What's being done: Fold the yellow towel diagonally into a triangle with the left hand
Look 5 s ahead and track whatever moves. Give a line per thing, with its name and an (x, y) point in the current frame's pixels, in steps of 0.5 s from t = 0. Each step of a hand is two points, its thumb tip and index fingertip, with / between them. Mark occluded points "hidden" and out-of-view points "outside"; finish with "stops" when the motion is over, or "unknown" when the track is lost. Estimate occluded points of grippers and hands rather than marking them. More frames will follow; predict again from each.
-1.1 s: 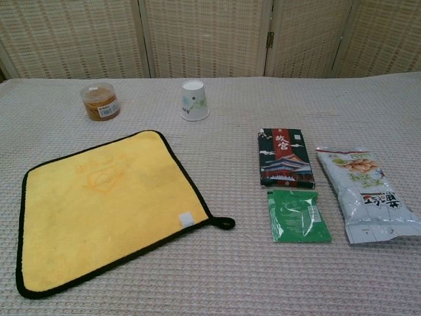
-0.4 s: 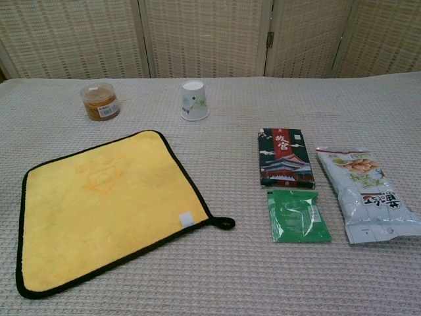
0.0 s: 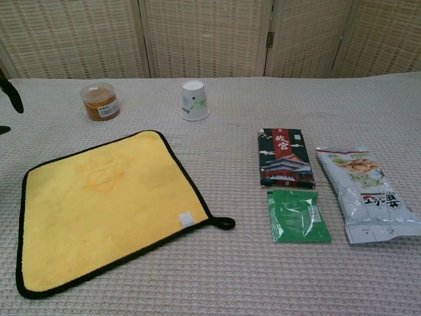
yellow towel with black trim: (103, 207) (103, 207) (103, 207) (103, 207) (103, 207) (103, 207) (103, 207) (103, 207) (101, 208) (96, 213) (92, 223)
left robot hand: (10, 129)/(21, 112) (66, 117)/(76, 106) (100, 128)/(108, 118) (121, 131)/(128, 123) (130, 129)/(138, 123) (138, 134)/(146, 127) (143, 138)/(148, 131) (143, 136)/(145, 128) (128, 134)/(130, 127) (87, 150)/(90, 140) (47, 185)/(53, 175)

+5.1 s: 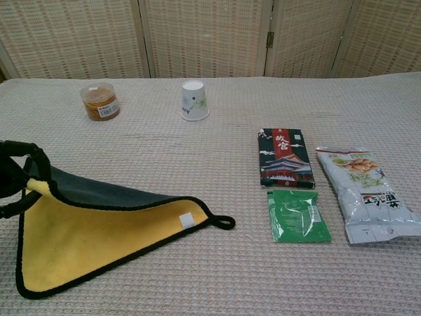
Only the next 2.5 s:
yellow towel with black trim: (91, 224) (87, 228) (83, 231) (79, 233) (75, 237) (75, 237)
left robot hand: (39, 194)/(46, 183) (23, 223)/(32, 211) (11, 246)/(29, 218) (4, 261)/(34, 209) outside outside

